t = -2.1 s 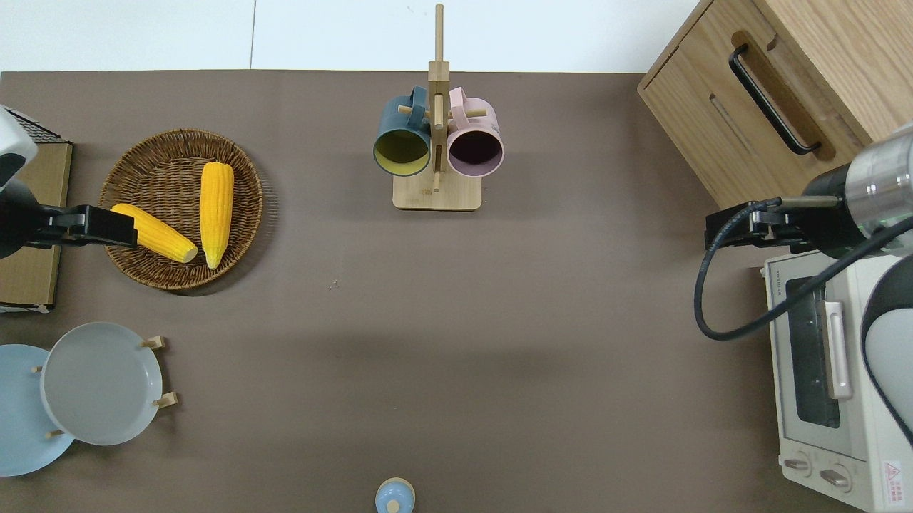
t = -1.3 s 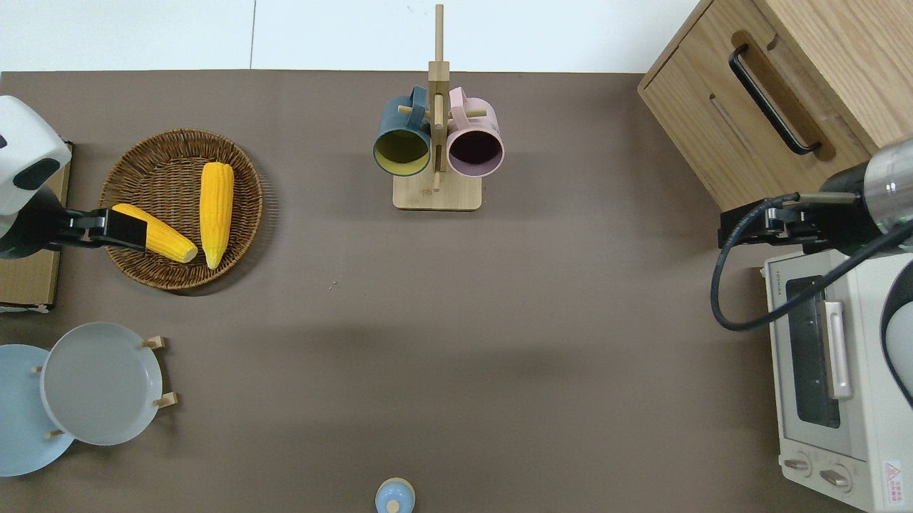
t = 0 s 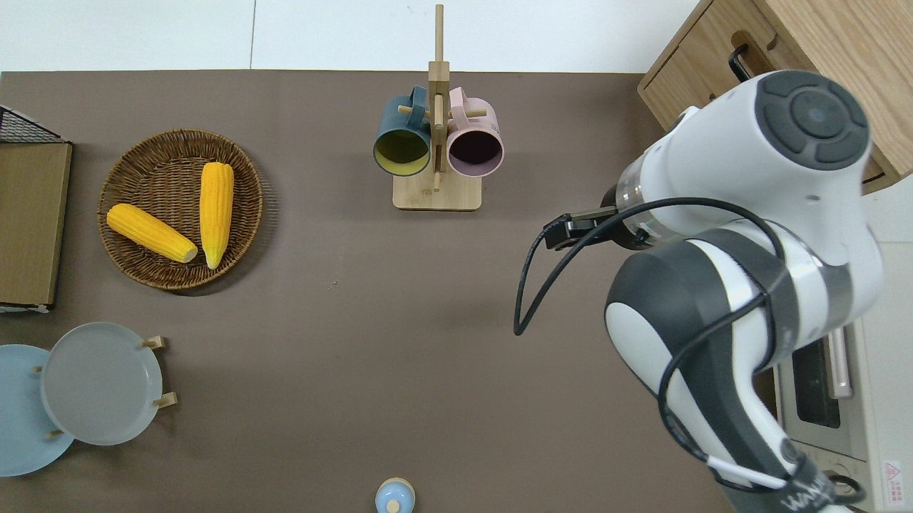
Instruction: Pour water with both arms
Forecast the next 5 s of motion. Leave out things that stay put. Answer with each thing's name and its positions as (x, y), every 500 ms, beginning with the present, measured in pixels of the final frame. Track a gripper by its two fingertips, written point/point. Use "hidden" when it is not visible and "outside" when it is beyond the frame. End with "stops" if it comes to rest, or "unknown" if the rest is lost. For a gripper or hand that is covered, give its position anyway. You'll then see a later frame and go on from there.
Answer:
pink mug: (475, 140) (475, 140) (475, 140) (475, 139) (476, 134) (478, 126) (496, 123) (546, 131) (573, 156) (531, 209) (444, 280)
right gripper: (548, 228)/(551, 242) (510, 191)/(515, 207) (472, 154)/(479, 172) (474, 150)/(485, 164) (479, 143)/(499, 147) (484, 137)/(504, 139) (503, 135)/(523, 136) (554, 141)/(574, 141) (580, 165)/(600, 164) (540, 213)/(559, 213) (455, 279)/(474, 282)

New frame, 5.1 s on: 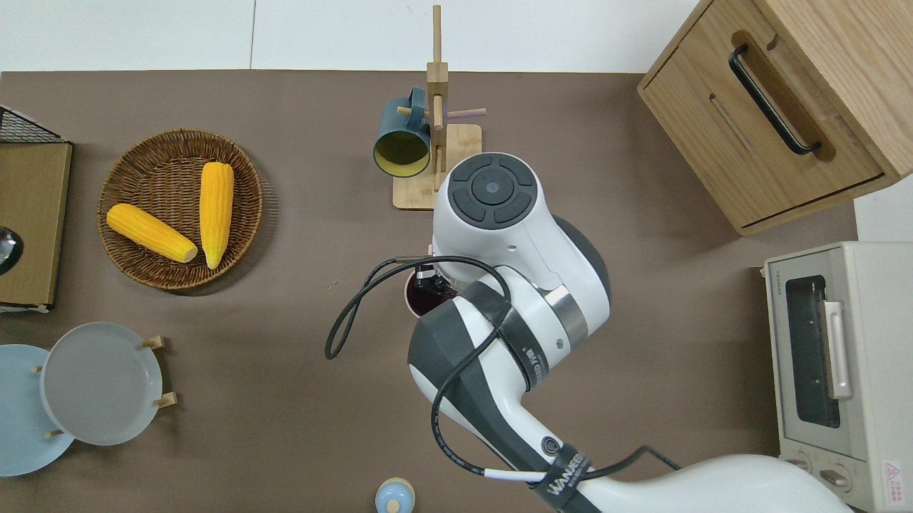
pink mug: (432, 289) (380, 301) (355, 303) (332, 305) stops
white and silver bottle: (3, 248) (43, 257) (92, 283) (141, 310) (191, 327) (242, 343) (287, 358) (298, 374) (305, 383) (302, 371) (307, 365)
left gripper: outside (70, 247)/(50, 279) (121, 277)/(97, 308) (175, 310)/(148, 339) (224, 330)/(194, 354) (274, 349)/(241, 369) (318, 368)/(282, 384) (329, 382)/(289, 396) (336, 384)/(291, 394) (334, 360)/(283, 361) (340, 352)/(287, 353)
right gripper: (444, 288)/(462, 291) (391, 301)/(410, 304) (367, 301)/(387, 304) (344, 301)/(365, 304) (450, 281)/(466, 290) (566, 260)/(575, 275) (671, 241)/(674, 261) (704, 233)/(707, 254) (741, 224)/(743, 245) (778, 215)/(777, 237) (776, 217)/(775, 238)

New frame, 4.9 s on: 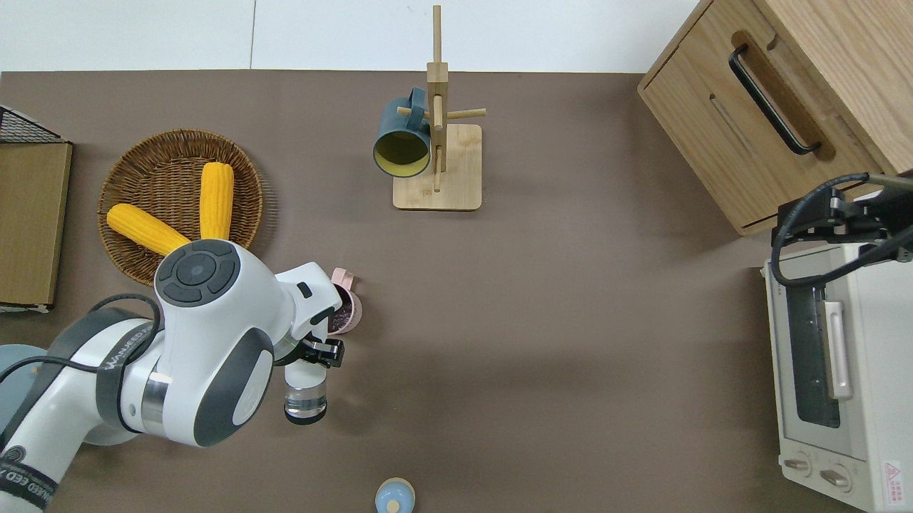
white and silver bottle: (307, 365) (307, 372) (305, 377) (310, 372) (315, 367) (255, 344) (173, 305) (85, 271) (6, 245) hidden hidden
left gripper: (340, 352)/(287, 353) (340, 358)/(287, 359) (340, 362)/(285, 364) (343, 367)/(293, 373) (347, 372)/(302, 384) (286, 346)/(248, 366) (208, 305)/(177, 331) outside outside outside outside

